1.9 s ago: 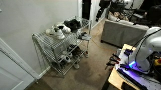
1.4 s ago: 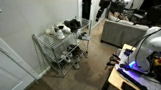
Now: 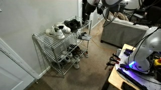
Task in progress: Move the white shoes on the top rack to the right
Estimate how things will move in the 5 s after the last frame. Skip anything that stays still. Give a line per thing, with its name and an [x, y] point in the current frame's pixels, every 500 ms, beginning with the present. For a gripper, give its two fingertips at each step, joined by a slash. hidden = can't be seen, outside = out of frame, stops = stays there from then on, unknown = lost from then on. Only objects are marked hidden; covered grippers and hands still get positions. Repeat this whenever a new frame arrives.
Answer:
gripper: [87, 19]/[83, 24] [78, 25]/[74, 29] [70, 29]/[65, 33] [63, 29]/[58, 34] [60, 23]/[55, 27] [61, 22]/[56, 26] [59, 23]/[54, 27] [59, 25]/[54, 29] [62, 25]/[57, 29] [61, 24]/[56, 28] [63, 26]/[58, 29]

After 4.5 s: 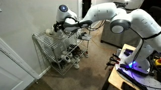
white sneaker with black swoosh: [55, 33] [55, 33] [55, 33] [55, 33] [56, 33] [55, 33] [55, 33] [55, 32] [57, 33] [60, 34] [61, 35]
gripper: [61, 24]/[56, 28] [63, 26]/[58, 29] [63, 27]/[58, 31] [63, 27]/[58, 31] [63, 28]/[60, 31] [62, 29]/[61, 30] [60, 28]/[60, 28] [58, 25]/[58, 25] [61, 28]/[61, 28] [64, 28]/[63, 29] [65, 28]/[62, 32]

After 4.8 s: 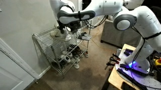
white sneaker with black swoosh: [61, 35] [61, 35] [61, 35] [61, 35] [63, 35] [66, 34] [63, 30] [57, 25] [56, 19] [58, 14] [63, 10]
gripper: [65, 28]/[63, 31] [66, 28]/[62, 33] [67, 30]/[64, 34] [66, 32]/[65, 34] [67, 32]/[67, 32] [70, 29]/[70, 29] [65, 22]/[65, 23] [61, 16]/[61, 16] [59, 11]/[58, 12] [61, 7]/[60, 7] [64, 4]/[64, 4]

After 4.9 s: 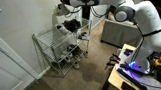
white sneaker with black swoosh: [62, 10] [69, 8] [74, 9] [77, 12] [80, 16] [82, 19] [84, 23] stops
gripper: [63, 4]/[63, 4] [70, 2]/[69, 2] [75, 3]/[74, 3] [79, 7]/[79, 7] [80, 10]/[80, 10] [80, 12]/[80, 12] [81, 13]/[79, 13] [77, 15]/[72, 14] [70, 20]/[64, 19] [68, 25]/[62, 27] [65, 25]/[59, 28]

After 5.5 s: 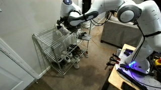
white sneaker: [62, 29] [62, 29] [62, 29] [62, 29] [61, 28] [57, 22] [59, 14] [66, 8] [70, 7] [73, 6] [76, 7]
gripper: [65, 22]/[60, 25] [66, 24]/[61, 27] [65, 25]/[61, 27] [64, 26]/[63, 27] [64, 27]/[63, 27] [60, 20]/[59, 20] [63, 7]/[62, 7] [71, 3]/[70, 3] [75, 0]/[75, 0] [77, 1]/[77, 1] [77, 2]/[77, 2]

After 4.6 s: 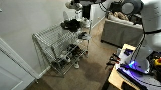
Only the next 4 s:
white sneaker: [74, 5] [76, 7] [82, 10] [86, 13] [87, 17] [87, 20] stops
gripper: [77, 1]/[77, 1] [78, 2]/[78, 2] [85, 5]/[85, 5] [88, 9]/[88, 9] [88, 10]/[88, 10] [88, 10]/[86, 10] [87, 8]/[82, 8] [87, 7]/[81, 7] [87, 7]/[81, 7]

